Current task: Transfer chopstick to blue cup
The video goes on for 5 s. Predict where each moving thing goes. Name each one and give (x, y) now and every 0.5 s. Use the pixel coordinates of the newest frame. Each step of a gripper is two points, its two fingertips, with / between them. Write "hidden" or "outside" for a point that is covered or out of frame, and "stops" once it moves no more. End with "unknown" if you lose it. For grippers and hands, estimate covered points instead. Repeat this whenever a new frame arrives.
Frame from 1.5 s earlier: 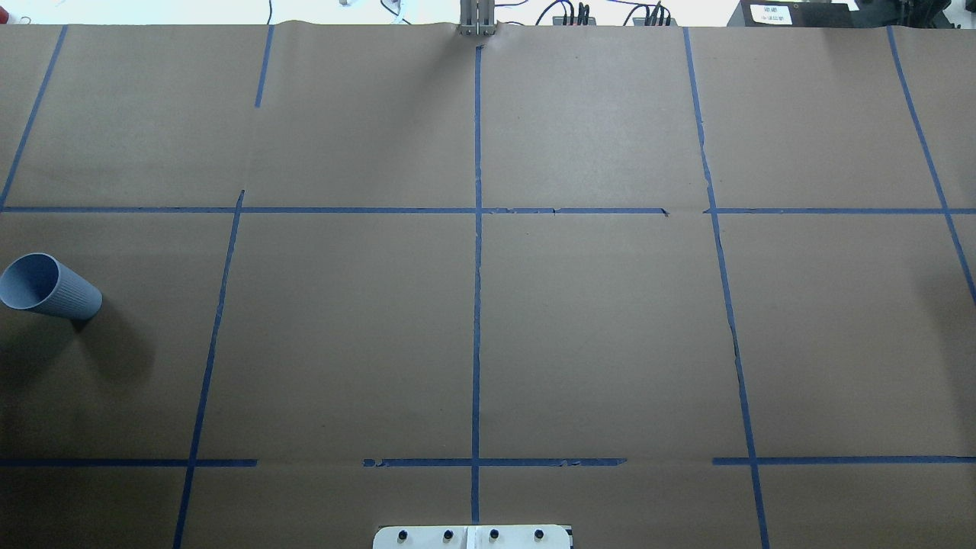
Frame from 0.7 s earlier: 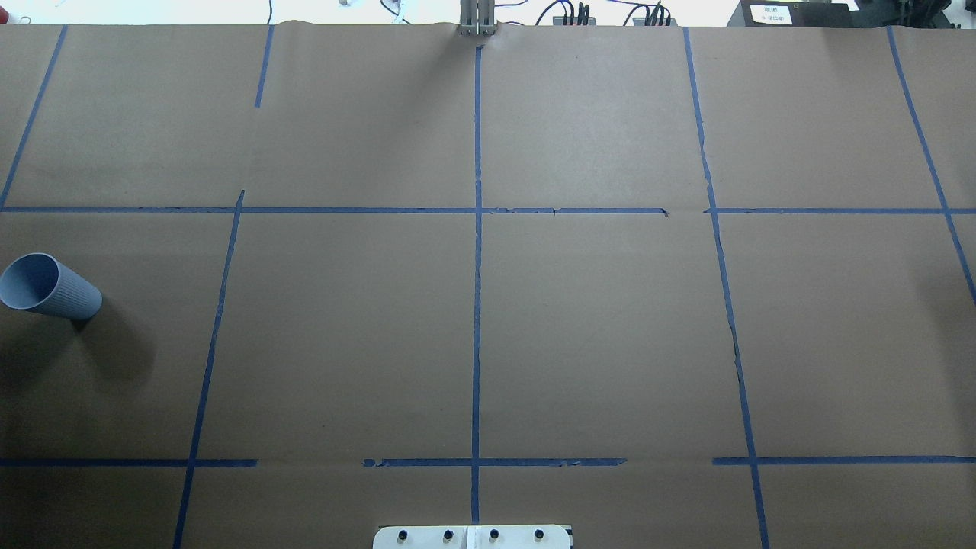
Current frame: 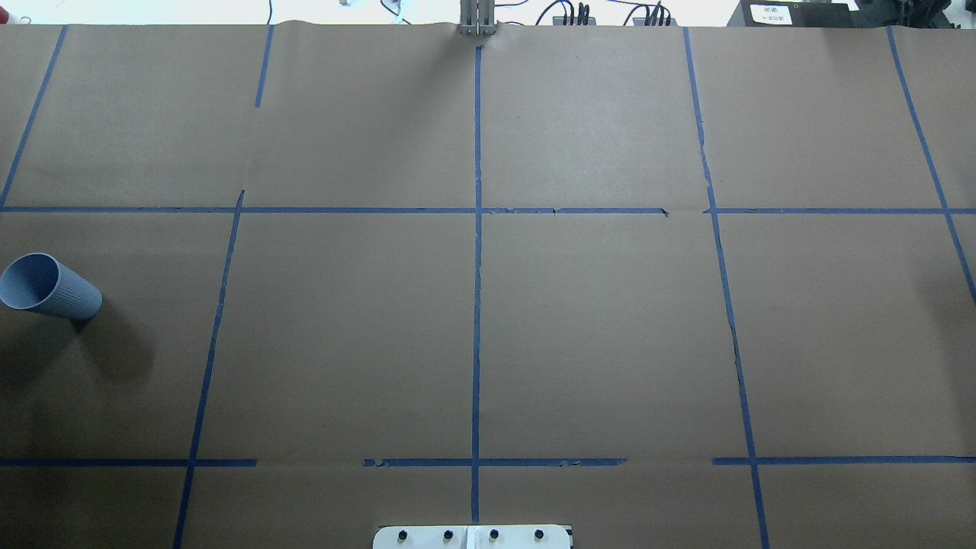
blue cup: (50, 288) (50, 288) (50, 288) (86, 264) (260, 251) (391, 258) (442, 267) (478, 273) stops
robot's left gripper: outside outside/(8, 268) outside/(36, 283) (31, 277)/(34, 277) (264, 248)/(267, 247) (441, 269)/(444, 268) (454, 278)/(456, 277) (442, 278)/(466, 268) (375, 267)/(432, 242) (347, 255)/(403, 230) (346, 255)/(403, 230)

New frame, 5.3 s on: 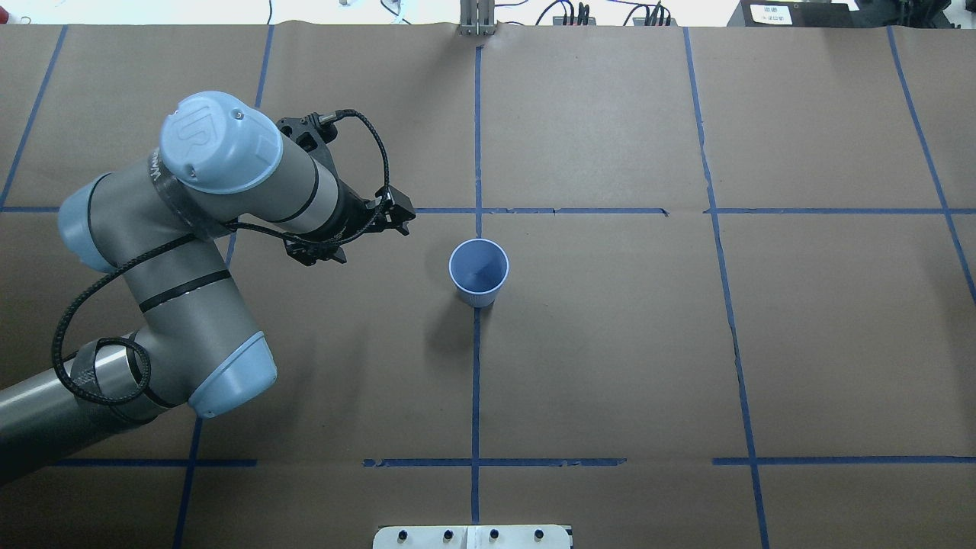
pink chopstick: hidden hidden hidden hidden hidden (944, 145) (715, 150) (546, 197) (506, 209) (498, 220) (499, 237)
robot's left gripper: (345, 255)/(402, 230) (341, 256)/(398, 231) (340, 257)/(396, 232) (341, 257)/(397, 232) (327, 256)/(384, 232) (225, 253)/(286, 238) (132, 243)/(197, 236) (120, 242)/(184, 237) stops
robot's right gripper: outside outside outside outside outside outside (702, 80)/(708, 83) (546, 146)/(553, 148) (529, 150)/(537, 152) (514, 167)/(522, 170) (505, 172)/(536, 179)

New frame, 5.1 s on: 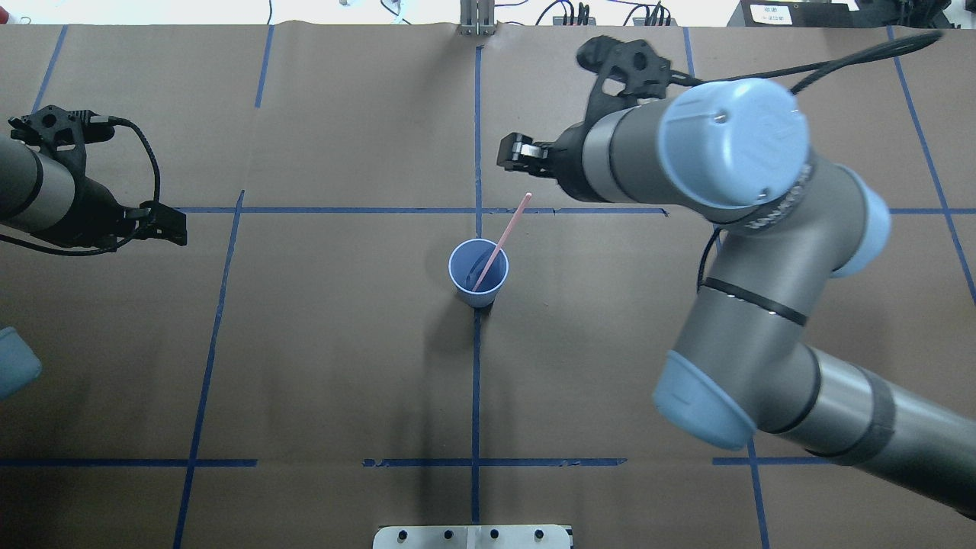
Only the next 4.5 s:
robot's left gripper: (117, 244)/(182, 239) (72, 254)/(139, 255) outside outside outside outside stops
robot's right gripper: (514, 162)/(558, 174) (689, 124)/(752, 141) (961, 141)/outside outside outside outside outside outside outside outside

